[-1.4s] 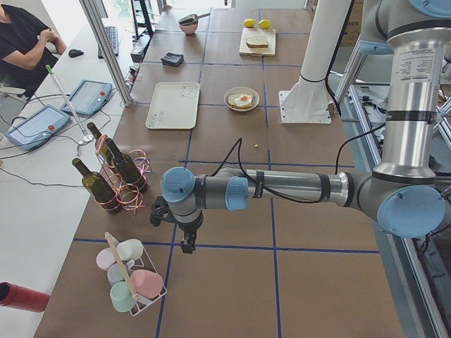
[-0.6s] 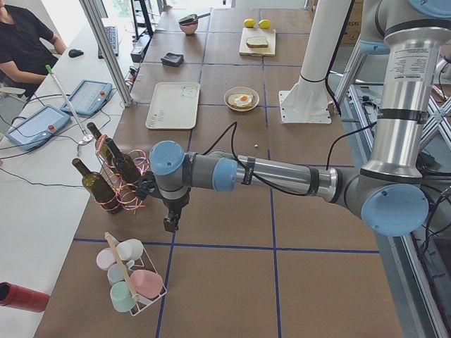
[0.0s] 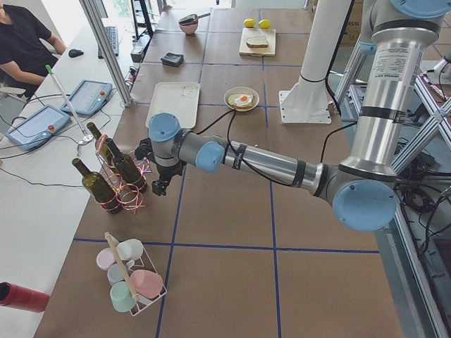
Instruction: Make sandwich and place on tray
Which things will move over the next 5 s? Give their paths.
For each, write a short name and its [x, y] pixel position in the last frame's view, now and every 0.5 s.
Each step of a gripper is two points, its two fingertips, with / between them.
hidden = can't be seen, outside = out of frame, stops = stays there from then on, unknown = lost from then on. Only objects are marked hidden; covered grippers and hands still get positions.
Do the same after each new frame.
robot's left gripper: [164, 192]/[179, 175] [169, 172]/[184, 157] [181, 156]/[190, 140] [196, 138]/[201, 122] [202, 128]/[205, 111] stops
robot's right gripper: [220, 8]/[219, 3] [224, 13]/[224, 9] [232, 20]/[233, 16] [243, 27]/[244, 24] [250, 38]/[250, 34] [254, 41]/[255, 37] [258, 42]/[258, 37] stops

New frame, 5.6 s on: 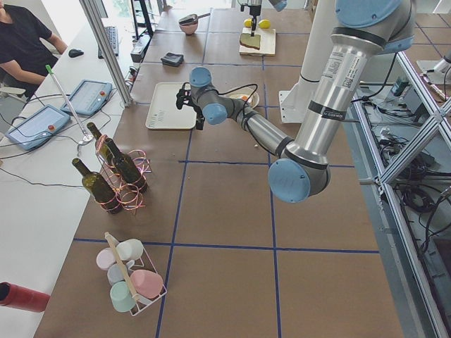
bread slice: [250, 41] [239, 51] [228, 61] [229, 74] [236, 89] [238, 94] stops
robot's left gripper: [201, 129]/[205, 113] [202, 129]/[205, 113] [202, 129]/[205, 113] [202, 130]/[205, 114] [202, 131]/[205, 115] [202, 131]/[205, 115] [203, 129]/[206, 113] [212, 120]/[214, 105] [228, 115]/[228, 103] [240, 113]/[239, 105] [243, 114]/[242, 107]
robot's right gripper: [254, 39]/[254, 39] [241, 40]/[241, 40] [229, 54]/[229, 54] [234, 76]/[234, 76] [239, 88]/[239, 87] [243, 92]/[243, 92] [242, 91]/[242, 90] [228, 78]/[230, 74] [221, 62]/[223, 56] [220, 53]/[221, 46] [220, 46]/[220, 40]

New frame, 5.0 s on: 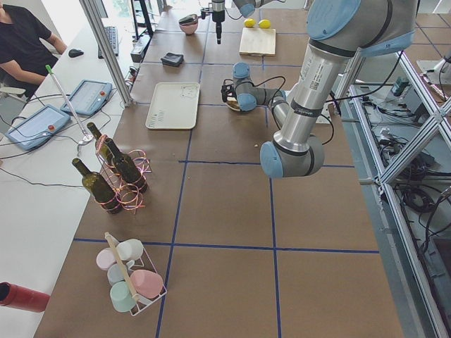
bread slice: [240, 96] [240, 96] [240, 96] [239, 95] [238, 92] [226, 89] [199, 85] [186, 90] [175, 95] [172, 98] [171, 99]
plate with toast and fried egg: [241, 99] [241, 99] [241, 99] [241, 99] [240, 95] [228, 91] [203, 87] [190, 92] [179, 96] [175, 99] [174, 101]
robot's left gripper: [243, 114]/[242, 107] [243, 114]/[243, 108] [243, 113]/[242, 108] [243, 112]/[243, 109] [242, 108]/[242, 107] [236, 101]/[236, 100] [213, 100]/[213, 99] [197, 106]/[197, 106] [190, 108]/[189, 107] [187, 109]/[186, 108] [191, 112]/[186, 103]
robot's right gripper: [220, 46]/[220, 40] [220, 42]/[220, 36] [220, 41]/[220, 35] [220, 40]/[220, 34] [219, 36]/[219, 31] [221, 30]/[220, 24] [228, 21]/[226, 14] [230, 17]/[229, 11] stops

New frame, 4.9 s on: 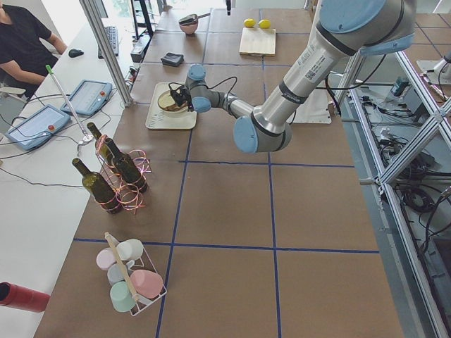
robot's left gripper: [189, 111]/[185, 104] [196, 116]/[191, 101] [197, 125]/[196, 110] [189, 145]/[193, 129] [176, 167]/[184, 150] [172, 192]/[180, 174] [175, 222]/[187, 202] [199, 245]/[207, 220] stops
robot's right gripper: [231, 18]/[230, 12] [231, 17]/[230, 11] [230, 16]/[230, 10] [229, 12]/[228, 7] [228, 10]/[227, 5] [228, 10]/[228, 5] [229, 11]/[229, 6] [229, 11]/[229, 6] [229, 11]/[229, 6] [229, 7]/[229, 2] [232, 4]/outside

